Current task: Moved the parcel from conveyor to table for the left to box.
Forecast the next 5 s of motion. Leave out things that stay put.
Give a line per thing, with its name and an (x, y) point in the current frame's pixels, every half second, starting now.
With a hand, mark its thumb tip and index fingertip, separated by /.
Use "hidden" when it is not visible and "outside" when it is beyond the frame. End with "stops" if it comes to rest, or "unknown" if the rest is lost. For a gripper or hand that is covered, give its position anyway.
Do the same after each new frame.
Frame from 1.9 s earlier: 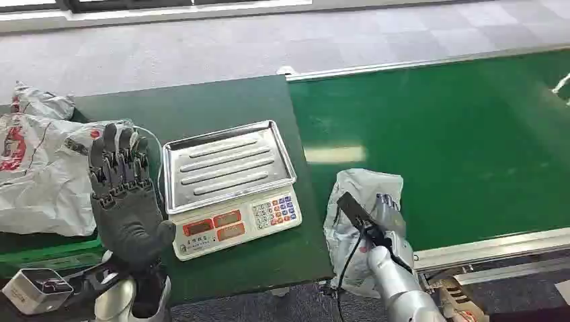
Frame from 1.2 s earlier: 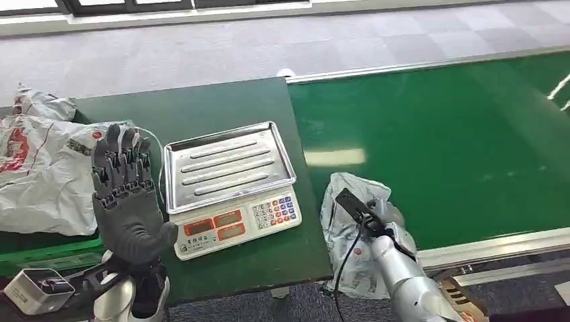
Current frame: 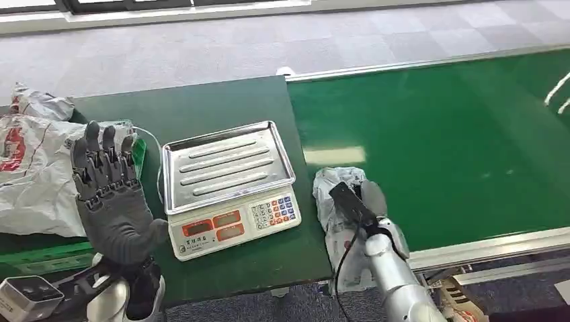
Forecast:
grey plastic mailer parcel: (348, 228) (429, 129) (344, 125) (274, 145) (250, 159) (254, 170) (259, 178) (263, 177) (266, 177) (269, 177) (267, 182)
left robot hand: (161, 224)/(129, 138) (162, 227)/(130, 137) (176, 228)/(151, 139) (188, 229)/(165, 141) (198, 228)/(174, 143) (205, 225)/(180, 144) (213, 221)/(191, 144) (229, 209)/(221, 145) (244, 198)/(252, 145) (257, 189)/(276, 149) (258, 189)/(273, 167)
right robot hand: (343, 191)/(358, 184) (433, 153)/(481, 141) (362, 123)/(390, 100) (291, 123)/(302, 97) (269, 115)/(280, 82) (279, 102)/(303, 60) (298, 93)/(336, 45) (352, 98)/(416, 59) (405, 103)/(495, 73) (447, 108)/(556, 84) (441, 107)/(545, 84)

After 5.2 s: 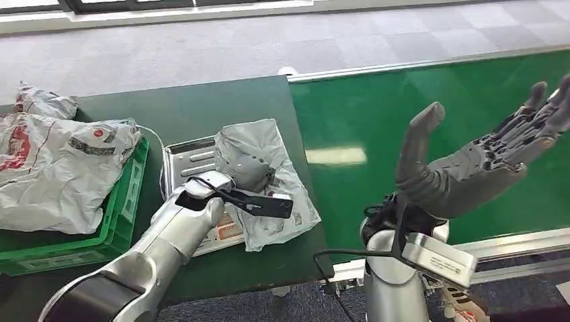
grey plastic mailer parcel: (266, 184) (266, 181) (266, 181) (265, 182) (265, 184) (216, 156) (155, 119) (94, 82) (50, 142) (61, 169) (59, 170)
left robot hand: (258, 189)/(272, 173) (248, 173)/(268, 152) (233, 151)/(248, 91) (238, 164)/(257, 130) (245, 164)/(258, 148) (184, 139)/(188, 125) (105, 107)/(99, 93) (27, 76)/(11, 60) outside outside outside
right robot hand: (438, 107)/(541, 84) (448, 108)/(553, 89) (452, 109)/(553, 93) (429, 108)/(524, 90) (424, 108)/(518, 89) (434, 109)/(529, 92) (447, 111)/(543, 96) (460, 112)/(558, 100) (468, 116)/(564, 105) (471, 116)/(566, 107) (472, 116)/(566, 107)

